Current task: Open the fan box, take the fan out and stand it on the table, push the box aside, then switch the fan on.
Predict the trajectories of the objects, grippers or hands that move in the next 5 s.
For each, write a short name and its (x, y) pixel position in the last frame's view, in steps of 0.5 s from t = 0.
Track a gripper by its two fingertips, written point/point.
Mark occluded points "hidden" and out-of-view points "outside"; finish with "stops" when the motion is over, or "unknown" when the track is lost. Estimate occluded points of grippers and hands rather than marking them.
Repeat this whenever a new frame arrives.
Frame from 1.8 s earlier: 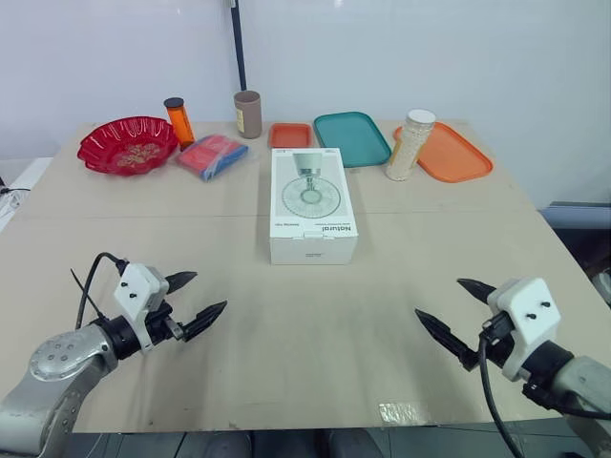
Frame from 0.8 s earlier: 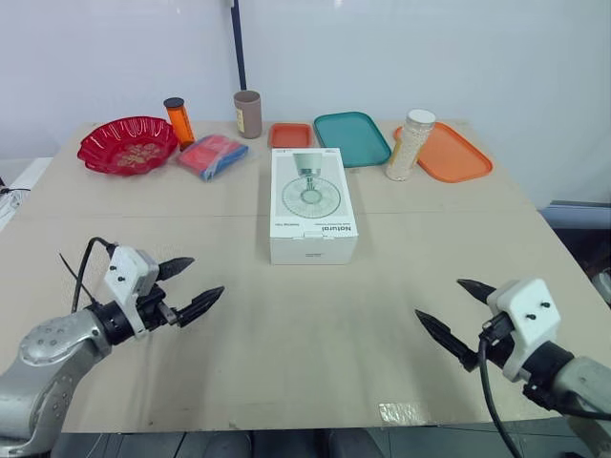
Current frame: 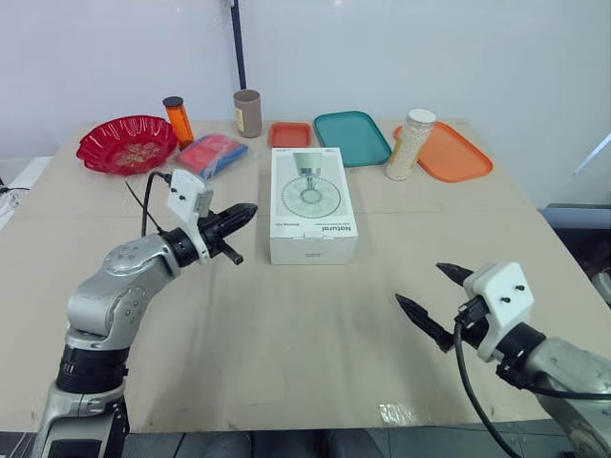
left gripper: (258, 208)/(255, 204) (281, 208)/(278, 204) (305, 208)/(302, 204) (306, 211)/(303, 208) (305, 211)/(302, 208) (305, 212)/(302, 209) (306, 214)/(303, 210) stops
right gripper: (395, 294)/(435, 264) (372, 275)/(412, 246) (348, 257)/(389, 227) (333, 244)/(370, 220) (320, 236)/(354, 215) (315, 239)/(346, 219) (313, 236)/(343, 218) (315, 226)/(345, 210) (322, 224)/(355, 205) (329, 244)/(364, 213) (326, 281)/(354, 245)

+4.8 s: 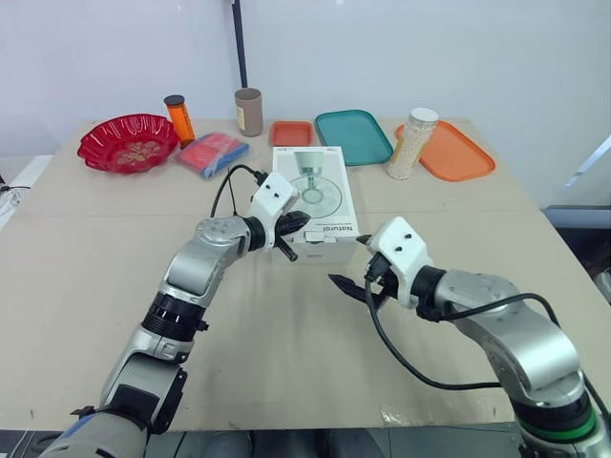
white fan box: (312, 207) (313, 215) (313, 220) stops
left gripper: (310, 218)/(307, 214) (310, 216)/(307, 213) (309, 216)/(306, 212) (308, 216)/(305, 212) (308, 217)/(305, 213) (310, 217)/(307, 213) (312, 217)/(309, 213) (307, 203)/(305, 199) (276, 153)/(273, 149) (234, 180)/(231, 177) (250, 201)/(246, 197)
right gripper: (327, 275)/(356, 239) (325, 290)/(351, 254) (327, 310)/(351, 276) (341, 289)/(371, 262) (328, 273)/(357, 254) (327, 273)/(357, 255) (326, 271)/(355, 256) (326, 266)/(354, 251) (324, 257)/(351, 244) (315, 231)/(343, 224) (310, 219)/(339, 213)

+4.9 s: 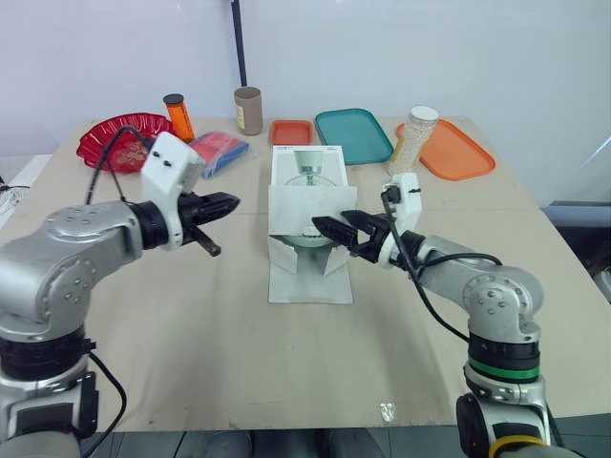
left gripper: (241, 200)/(237, 197) (286, 201)/(282, 197) (303, 204)/(300, 200) (302, 209)/(299, 205) (302, 213)/(299, 209) (302, 213)/(299, 209) (305, 212)/(302, 208) (306, 212)/(304, 208) (305, 212)/(302, 208) stops
right gripper: (311, 219)/(340, 213) (305, 222)/(336, 215) (300, 229)/(329, 221) (295, 239)/(319, 231) (297, 252)/(310, 246) (300, 252)/(304, 248) (322, 249)/(326, 246) (334, 252)/(338, 248) (364, 251)/(368, 247) (347, 234)/(351, 231) (347, 236)/(351, 233)

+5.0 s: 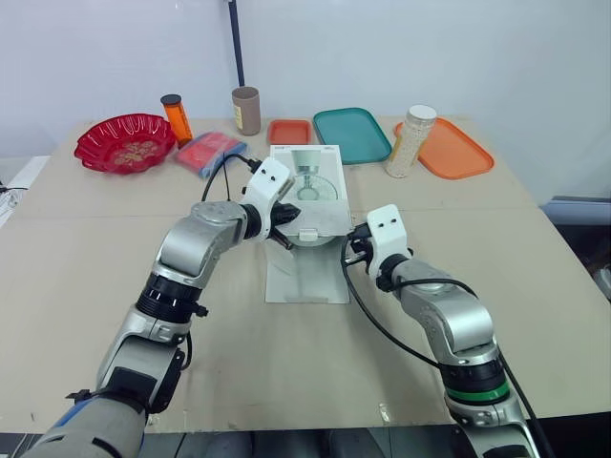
left gripper: (301, 212)/(298, 208) (302, 212)/(299, 208) (278, 189)/(275, 185) (268, 214)/(265, 210) (301, 239)/(298, 235) (302, 246)/(299, 243) (277, 250)/(274, 246) (266, 249)/(264, 245) (263, 236)/(260, 232) (267, 234)/(264, 230) (262, 232)/(259, 228)
right gripper: (347, 236)/(351, 233) (361, 216)/(365, 213) (340, 213)/(344, 210) (325, 215)/(329, 212) (320, 215)/(324, 212) (320, 214)/(324, 211) (319, 214)/(323, 211) (319, 215)/(323, 212) (319, 216)/(323, 213) (317, 219)/(321, 216) (315, 220)/(319, 217)

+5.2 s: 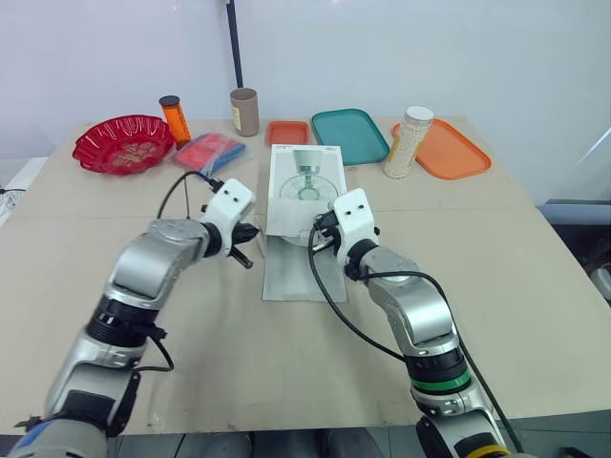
left gripper: (260, 231)/(257, 227) (261, 245)/(258, 241) (262, 259)/(260, 255) (267, 272)/(265, 268) (278, 283)/(276, 279) (289, 290)/(287, 286) (297, 282)/(294, 278) (303, 275)/(300, 271) (305, 264)/(302, 260) (305, 251)/(303, 246) (307, 247)/(304, 243)

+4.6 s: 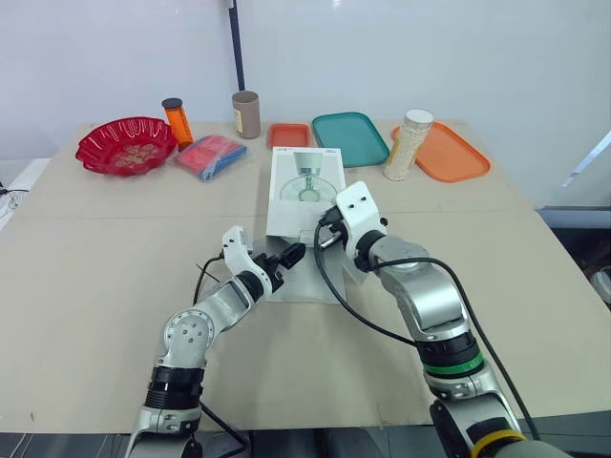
left gripper: (305, 248)/(303, 243) (307, 247)/(304, 242) (309, 246)/(306, 241) (310, 245)/(307, 240) (318, 237)/(314, 233) (307, 245)/(304, 241) (303, 247)/(300, 243) (300, 246)/(297, 242) (307, 245)/(304, 240) (315, 243)/(311, 238) (316, 240)/(311, 235)

